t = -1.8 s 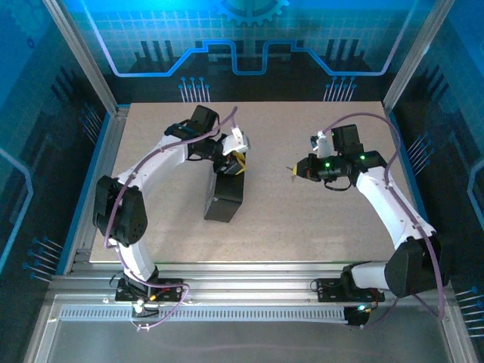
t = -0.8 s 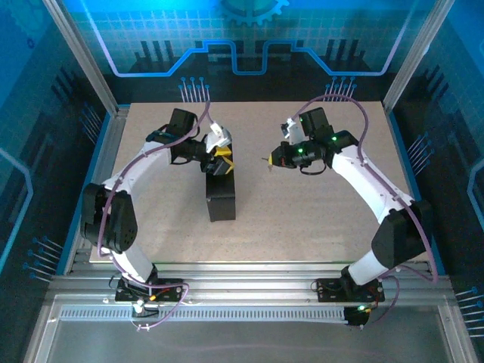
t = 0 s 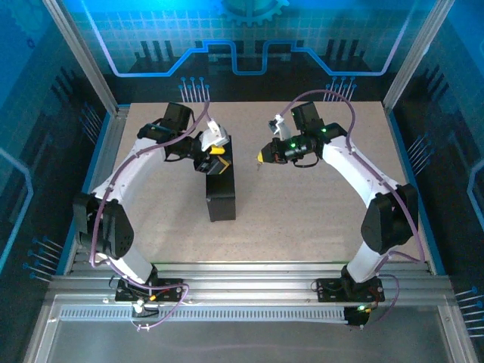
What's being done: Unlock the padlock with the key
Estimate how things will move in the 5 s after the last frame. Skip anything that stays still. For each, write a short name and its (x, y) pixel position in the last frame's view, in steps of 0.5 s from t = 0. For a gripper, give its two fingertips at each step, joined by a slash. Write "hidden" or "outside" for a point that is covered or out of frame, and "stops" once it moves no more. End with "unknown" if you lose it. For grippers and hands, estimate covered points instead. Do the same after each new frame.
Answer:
black tin box with Starry Night lid: (220, 178) (220, 178) (220, 177) (222, 176) (225, 177) (226, 179) (227, 182) (228, 185) (229, 187) stops
small black padlock: (226, 163) (226, 164) (227, 162) (229, 161) (233, 161) (234, 165) (234, 169) (236, 172) (237, 175) stops
small silver keys on a ring: (259, 161) (251, 160) (251, 160) (250, 161) (250, 162) (250, 164) (251, 166) (252, 168) (252, 171) (252, 174) (252, 177)
robot's left gripper: (224, 153)/(228, 166) (225, 157)/(227, 167) (226, 153)/(229, 166) (228, 155)/(230, 162) (234, 156)/(235, 163) (233, 158)/(234, 164) (235, 164)/(236, 170) (237, 167)/(237, 174) (239, 168)/(239, 175) stops
robot's right gripper: (260, 159)/(260, 159) (255, 160)/(255, 160) (255, 161)/(255, 161) (255, 161)/(255, 161) (254, 163)/(254, 163) (255, 164)/(255, 164) (253, 162)/(253, 162) (257, 164)/(258, 164) (256, 169)/(256, 169) (257, 176)/(257, 176) (256, 177)/(257, 177)

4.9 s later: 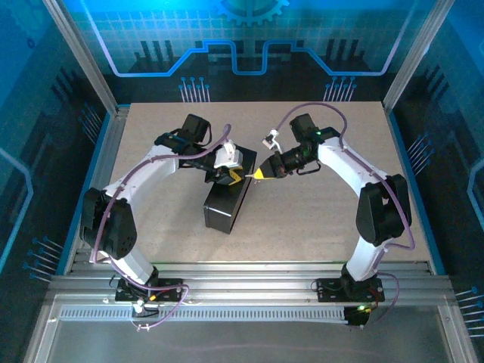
black tin box with Starry Night lid: (230, 188) (230, 188) (230, 188) (230, 187) (230, 187) (231, 187) (233, 188) (238, 191) (240, 192) stops
robot's left gripper: (241, 171)/(240, 178) (241, 170)/(241, 177) (241, 170)/(241, 178) (241, 171)/(240, 178) (241, 170)/(240, 177) (243, 169)/(242, 176) (245, 170)/(245, 178) (247, 170)/(246, 177) stops
robot's right gripper: (257, 177)/(257, 177) (255, 177)/(256, 177) (256, 176)/(256, 176) (255, 175)/(255, 175) (254, 175)/(254, 175) (253, 175)/(253, 175) (252, 174)/(252, 174) (252, 173)/(253, 174) (265, 162)/(268, 161) (267, 171)/(268, 164) (260, 173)/(261, 166)

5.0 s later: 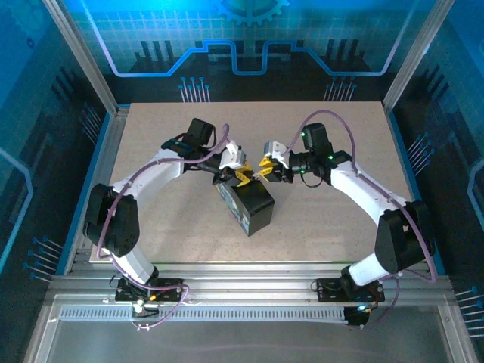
small silver keys on a ring: (257, 176) (256, 176) (255, 177) (254, 178) (253, 178) (252, 178) (251, 178) (250, 178) stops
robot's left gripper: (250, 172)/(249, 179) (249, 172)/(248, 179) (248, 172)/(247, 179) (248, 173)/(247, 180) (247, 174)/(246, 180) (246, 174)/(245, 180) (245, 174)/(244, 180) (245, 173)/(244, 180) (247, 172)/(245, 181) (246, 164)/(244, 176) (237, 148)/(237, 158)
robot's right gripper: (260, 173)/(261, 166) (261, 177)/(262, 170) (258, 179)/(258, 172) (257, 178)/(257, 173) (255, 178)/(255, 175) (253, 178)/(254, 174) (252, 177)/(252, 176) (251, 177)/(251, 176) (251, 180)/(251, 179) (252, 181)/(253, 174) (245, 176)/(246, 167)

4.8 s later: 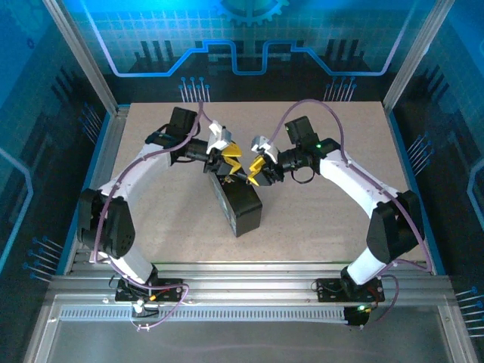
black tin box with Starry Night lid: (234, 192) (232, 192) (229, 191) (228, 187) (228, 181) stops
small black padlock: (240, 176) (236, 176) (232, 176) (229, 172) (225, 164) (228, 156) (254, 148) (288, 163) (304, 183) stops
small silver keys on a ring: (249, 180) (245, 180) (241, 180) (237, 177) (232, 171) (233, 165) (259, 157) hidden hidden hidden (302, 194)
robot's left gripper: (241, 155)/(240, 166) (227, 139)/(232, 145) (204, 140)/(211, 142) (203, 145)/(209, 147) (204, 144)/(208, 144) (206, 142)/(210, 143) (206, 139)/(214, 141) (202, 134)/(211, 135) (195, 132)/(205, 134) (175, 133)/(197, 133) (158, 137)/(182, 130)
robot's right gripper: (250, 178)/(251, 170) (239, 180)/(241, 171) (235, 175)/(236, 173) (233, 168)/(234, 167) (228, 161)/(230, 161) (229, 152)/(231, 152) (249, 143)/(251, 142) (299, 158)/(301, 158) (307, 183)/(310, 184) (295, 162)/(313, 163) (239, 164)/(260, 150)

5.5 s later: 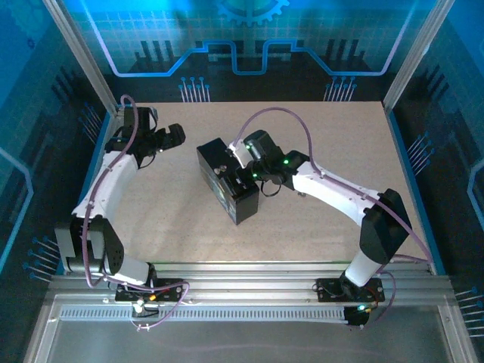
black tin box with Starry Night lid: (228, 181) (228, 181) (228, 180) (231, 177) (238, 170) (237, 168) (237, 171) (234, 175) (225, 179) (218, 183) (218, 183)
robot's left gripper: (154, 144)/(179, 134) (154, 144)/(180, 137) (154, 144)/(180, 137) (154, 146)/(181, 140) (171, 151)/(197, 147) (197, 162)/(222, 156) (198, 164)/(222, 158) (201, 162)/(225, 158) (202, 162)/(226, 158) (186, 147)/(209, 141) (161, 162)/(184, 153)
robot's right gripper: (224, 183)/(244, 167) (223, 181)/(244, 164) (222, 183)/(242, 167) (223, 181)/(242, 170) (244, 164)/(261, 163) (245, 163)/(260, 166) (246, 172)/(261, 176) (247, 175)/(264, 178) (253, 180)/(269, 184) (227, 193)/(246, 194) (296, 159)/(318, 159)

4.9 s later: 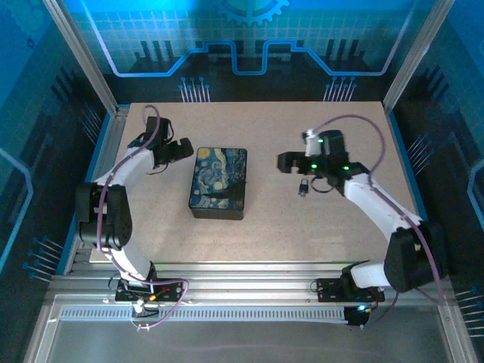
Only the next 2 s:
robot's left gripper: (163, 159)/(187, 150) (151, 174)/(176, 171) (155, 175)/(180, 173) (156, 171)/(181, 169) (158, 170)/(183, 170)
robot's right gripper: (278, 161)/(300, 160) (325, 172)/(350, 174) (313, 169)/(337, 166) stops

